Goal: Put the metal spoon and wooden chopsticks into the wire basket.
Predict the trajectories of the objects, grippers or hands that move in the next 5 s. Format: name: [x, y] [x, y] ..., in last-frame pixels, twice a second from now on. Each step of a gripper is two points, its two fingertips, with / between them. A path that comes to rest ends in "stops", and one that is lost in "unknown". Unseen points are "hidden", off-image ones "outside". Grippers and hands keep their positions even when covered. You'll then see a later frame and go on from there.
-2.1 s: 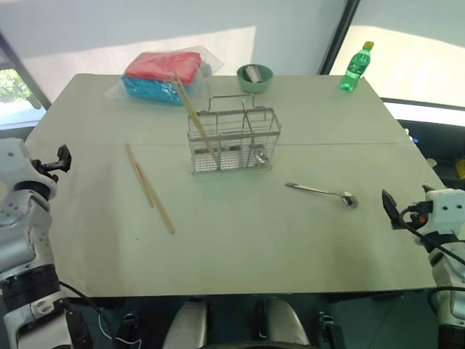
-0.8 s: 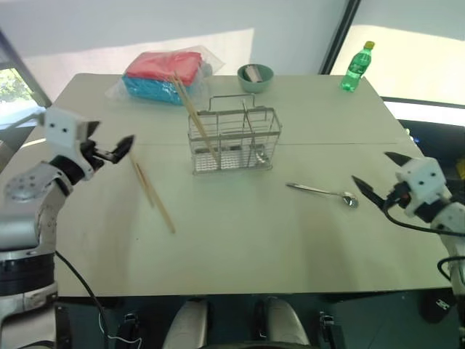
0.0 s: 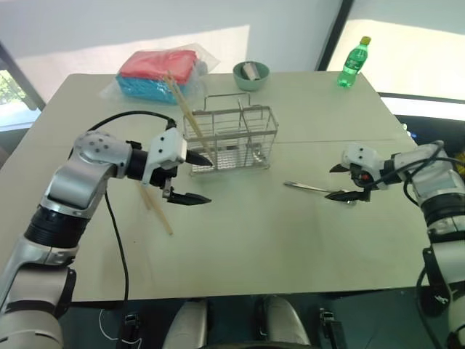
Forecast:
metal spoon: [323, 193] [323, 193] [321, 182] [289, 68] [251, 86] [255, 130] [257, 130] [259, 130] stops
left gripper: [212, 201]/[214, 165] [215, 200]/[217, 164] [214, 190]/[214, 154] [213, 163]/[208, 125] [209, 154]/[200, 116] [194, 137]/[180, 106] [130, 75]/[102, 70] [107, 90]/[73, 92] [126, 135]/[94, 135] [137, 145]/[110, 144] [134, 151]/[115, 151]
right gripper: [324, 196]/[329, 172] [327, 193]/[328, 188] [324, 185]/[325, 181] [289, 87]/[291, 82] [249, 92]/[256, 87] [252, 106]/[271, 94] [280, 143]/[289, 115] [284, 181]/[288, 149] [277, 198]/[283, 166] [276, 200]/[284, 169] [280, 190]/[289, 161]

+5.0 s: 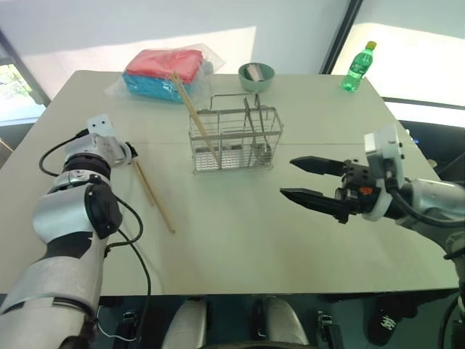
wooden chopstick: [139, 176] [139, 176] [127, 173] [126, 124] [158, 41] [197, 76] [207, 118] stops
wooden chopstick: [155, 198] [155, 198] [155, 198] [155, 198] [155, 198] [155, 198] hidden [155, 198] [156, 198] [152, 186] [122, 131]
left gripper: [134, 151]/[115, 151] [134, 152]/[116, 151] [120, 148]/[116, 148] [120, 95]/[116, 95] [151, 1]/[146, 1] [198, 16]/[189, 14] [212, 46]/[183, 43] [152, 28]/[123, 28] [132, 146]/[103, 143] [142, 153]/[120, 151] [101, 92]/[87, 90]
right gripper: [280, 190]/[289, 161] [280, 180]/[292, 153] [282, 176]/[294, 150] [285, 179]/[297, 154] [287, 186]/[301, 164] [289, 185]/[305, 165] [291, 175]/[307, 156] [284, 177]/[298, 157] [278, 194]/[288, 170] stops

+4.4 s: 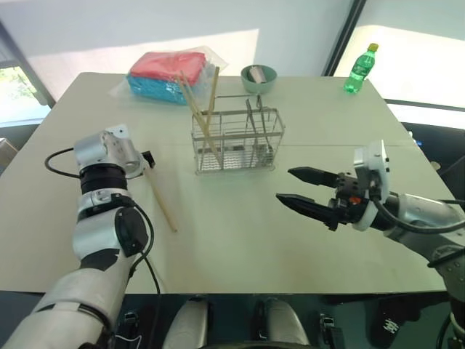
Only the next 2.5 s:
wooden chopstick: [158, 197] [128, 142] [98, 87] [121, 28] [185, 54] [205, 87]
left gripper: [150, 165]/[127, 163] [110, 104]/[94, 102] [69, 43]/[61, 42] outside outside [205, 24]/[201, 23]

